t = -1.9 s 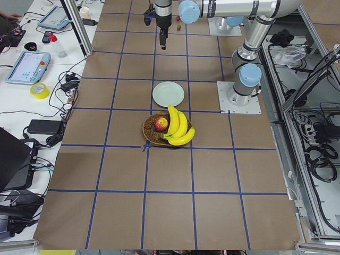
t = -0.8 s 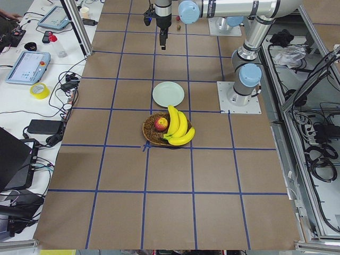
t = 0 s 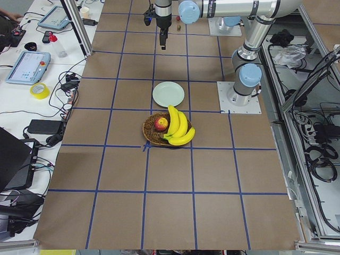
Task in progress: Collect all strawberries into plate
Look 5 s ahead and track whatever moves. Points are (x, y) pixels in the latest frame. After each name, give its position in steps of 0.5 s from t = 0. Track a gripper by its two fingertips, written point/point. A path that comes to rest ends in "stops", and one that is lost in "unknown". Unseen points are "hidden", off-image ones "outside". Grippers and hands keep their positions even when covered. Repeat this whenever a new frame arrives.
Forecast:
red strawberry: hidden hidden hidden hidden hidden hidden hidden (167, 51) (167, 62) stops
robot's right gripper: (157, 5)/outside (162, 13)/(164, 7) (167, 25)/(168, 18) (169, 27)/(170, 21) (169, 26)/(170, 23) (167, 25)/(167, 22) (163, 33)/(163, 31) (167, 52)/(168, 49) (167, 65)/(168, 62) (167, 67)/(171, 62) (165, 54)/(168, 46)

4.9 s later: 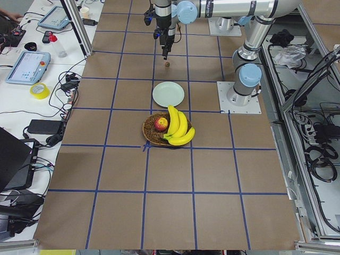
red strawberry: (178, 27) (178, 27) (178, 27) (178, 27) (178, 27) (178, 27) hidden hidden hidden (167, 46) (166, 48)
robot's left gripper: (164, 49)/(166, 39) (164, 49)/(166, 39) (164, 50)/(166, 39) (164, 50)/(166, 39) (164, 49)/(166, 39) (162, 50)/(165, 39) (161, 51)/(163, 41) (164, 58)/(166, 48) (160, 58)/(161, 49) stops
robot's right gripper: (166, 60)/(170, 53) (162, 37)/(165, 29) (165, 23)/(166, 15) (172, 21)/(172, 14) (177, 29)/(177, 22) (178, 31)/(178, 25) (179, 31)/(179, 26) (181, 29)/(182, 26) (175, 30)/(176, 27) (168, 44)/(169, 41) (166, 57)/(168, 54)

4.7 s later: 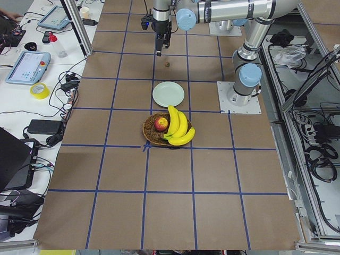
red strawberry: (167, 46) (166, 50) (164, 54) stops
robot's right gripper: (167, 51)/(169, 48) (166, 59)/(169, 55) (165, 58)/(169, 52) (166, 44)/(169, 37) (172, 28)/(174, 21) (174, 18)/(175, 12) (177, 21)/(178, 15) (177, 21)/(178, 18) (179, 21)/(179, 19) (179, 21)/(179, 18) (176, 21)/(176, 19)

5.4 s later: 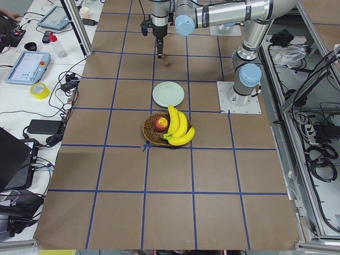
robot's left gripper: (158, 59)/(158, 49) (157, 62)/(156, 52) (158, 64)/(158, 55) (159, 66)/(158, 56) (159, 66)/(158, 56) (160, 65)/(158, 56) (160, 63)/(158, 53) (159, 60)/(157, 50) (164, 63)/(161, 53) (167, 65)/(164, 56) (169, 68)/(166, 60)
robot's right gripper: (171, 30)/(172, 27) (166, 41)/(168, 39) (168, 55)/(170, 53) (171, 60)/(173, 58) (170, 61)/(175, 57) (167, 53)/(172, 49) (165, 26)/(168, 21) (167, 2)/outside outside outside outside

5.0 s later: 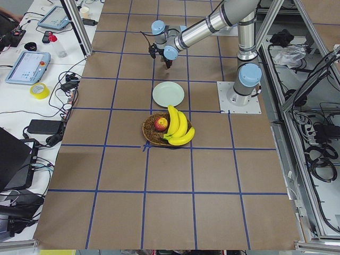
robot's left gripper: (169, 68)/(166, 60) (168, 66)/(167, 63) (158, 61)/(157, 58) (150, 76)/(149, 73) (159, 94)/(158, 91) (161, 97)/(160, 92) (160, 93)/(157, 84) (160, 76)/(156, 66) (164, 64)/(159, 55) (168, 64)/(163, 55) (172, 65)/(166, 56)

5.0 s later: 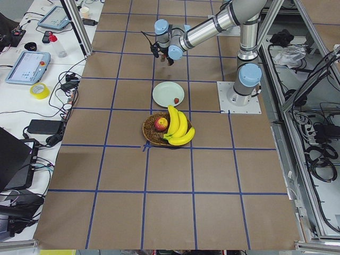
robot's left gripper: (172, 65)/(166, 56) (173, 65)/(168, 56) (172, 64)/(169, 59) (168, 61)/(166, 58) (157, 66)/(156, 63) (158, 84)/(157, 81) (164, 92)/(161, 85) (160, 79)/(155, 68) (161, 63)/(154, 54) (165, 58)/(157, 49) (166, 59)/(158, 51)

